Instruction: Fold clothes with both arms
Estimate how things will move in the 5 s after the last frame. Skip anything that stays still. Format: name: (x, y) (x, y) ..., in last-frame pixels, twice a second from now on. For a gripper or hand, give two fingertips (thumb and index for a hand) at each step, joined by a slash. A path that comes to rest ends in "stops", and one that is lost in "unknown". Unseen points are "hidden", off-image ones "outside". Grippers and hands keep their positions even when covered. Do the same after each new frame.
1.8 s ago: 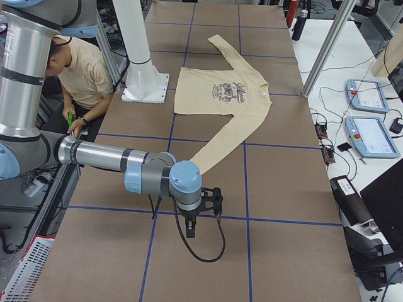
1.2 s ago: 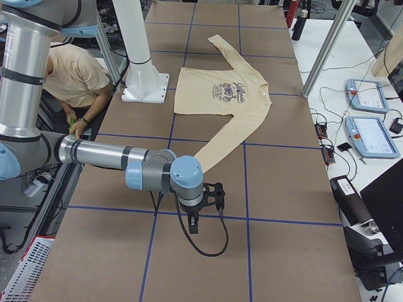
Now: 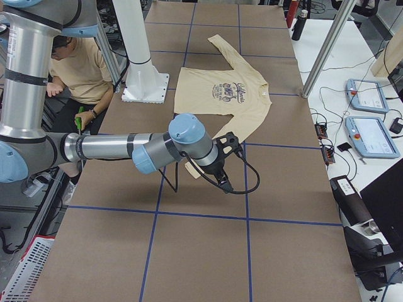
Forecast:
robot's right gripper: (221, 169)/(230, 189) (222, 146)/(227, 165) (216, 144)/(216, 161) (205, 149)/(203, 165) (201, 157)/(200, 170) (201, 165)/(200, 177) (200, 168)/(199, 178) (199, 168)/(198, 178) (199, 171)/(199, 176) (199, 172)/(199, 172) (199, 167)/(199, 167)

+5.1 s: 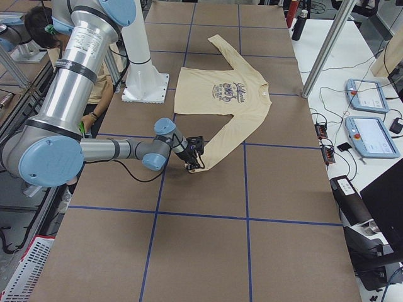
cream long-sleeve printed shirt: (225, 102) (225, 102) (225, 102) (225, 102) (225, 102) (226, 100) (226, 97) (227, 93) (226, 90) (225, 86) (225, 86)
robot's right gripper: (199, 167)/(199, 168) (197, 168)/(197, 178) (198, 170)/(198, 179) (198, 172)/(198, 177) (199, 174)/(199, 174) (206, 157)/(206, 157) (228, 127)/(228, 127) (251, 86)/(251, 86) (258, 61)/(258, 62) (254, 48)/(254, 48) (249, 46)/(249, 47)

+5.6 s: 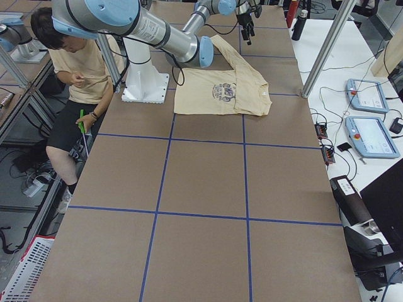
robot's left gripper: outside outside (236, 10)/(231, 15) (232, 24)/(228, 30) (227, 29)/(224, 35) (222, 33)/(219, 37) (220, 33)/(217, 38) (219, 34)/(217, 38) (219, 35)/(217, 39) stops
robot's right gripper: (253, 38)/(250, 45) (259, 49)/(258, 57) (250, 79)/(253, 89) (238, 111)/(245, 124) (231, 134)/(238, 149) (231, 138)/(238, 152) stops

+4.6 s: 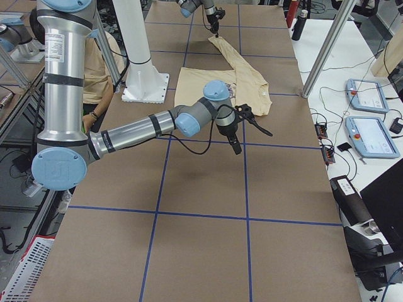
robot's left gripper: (217, 38)/(217, 39) (216, 35)/(216, 35) (225, 35)/(225, 35) (236, 43)/(236, 43) (249, 60)/(249, 60) (251, 78)/(251, 78) (244, 90)/(244, 90) (251, 88)/(251, 88) (253, 86)/(253, 86) (252, 83)/(252, 84) (250, 67)/(248, 73)

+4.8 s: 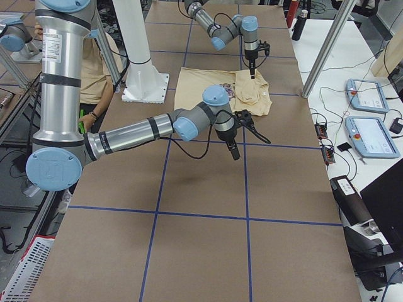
green-handled reacher tool: (84, 136) hidden hidden hidden (84, 136) (84, 136) (84, 136) (84, 138) (78, 150) (69, 163) (48, 179)
hand on the left: (40, 30)/(37, 25) (43, 30)/(37, 23) (44, 31)/(38, 23) (44, 32)/(38, 24) (44, 33)/(38, 24) (52, 58)/(47, 54) (61, 85)/(57, 87) (70, 110)/(67, 116) (76, 119)/(73, 125) (79, 127)/(77, 132) (75, 132)/(70, 136)
robot's left gripper: (252, 75)/(252, 80) (241, 56)/(239, 63) (221, 51)/(218, 56) (201, 60)/(198, 66) (192, 64)/(189, 69) (187, 66)/(185, 71) (180, 68)/(179, 72) (180, 68)/(178, 72) (181, 68)/(180, 72) stops
robot's right gripper: (230, 143)/(237, 158) (226, 125)/(230, 141) (208, 106)/(207, 121) (187, 105)/(184, 118) (182, 103)/(179, 115) (184, 94)/(180, 106) stops

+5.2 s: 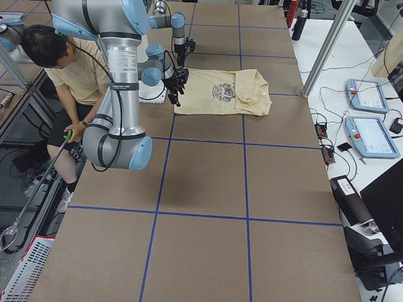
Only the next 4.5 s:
cream long-sleeve printed shirt: (223, 92) (223, 92) (223, 92) (223, 92) (223, 92) (223, 92) (223, 91) (222, 88) (216, 87) (208, 87)
green-handled reacher tool: (40, 186) (47, 188) (54, 190) (62, 192) (65, 192) (66, 190) (67, 188) (68, 185) (66, 187) (62, 191)
hand on the left: (73, 134)/(68, 138) (75, 137)/(70, 141) (78, 140)/(73, 144) (80, 143)/(75, 148) (81, 144)/(76, 149) (81, 145)/(76, 150) (80, 142)/(76, 147) (79, 138)/(75, 142) (78, 138)/(74, 142) (77, 141)/(73, 144)
robot's left gripper: (183, 69)/(181, 71) (182, 70)/(182, 70) (182, 69)/(182, 69) (182, 69)/(182, 69) (182, 69)/(182, 70) (182, 69)/(182, 70) (182, 69)/(182, 69) (180, 63)/(180, 63) (170, 41)/(170, 41) (172, 41)/(172, 41)
robot's right gripper: (183, 95)/(179, 106) (183, 98)/(180, 109) (180, 103)/(177, 112) (177, 107)/(175, 113) (176, 109)/(174, 114) (176, 110)/(174, 115) (176, 112)/(176, 112) (181, 100)/(181, 100) (163, 81)/(163, 81) (164, 77)/(164, 77)

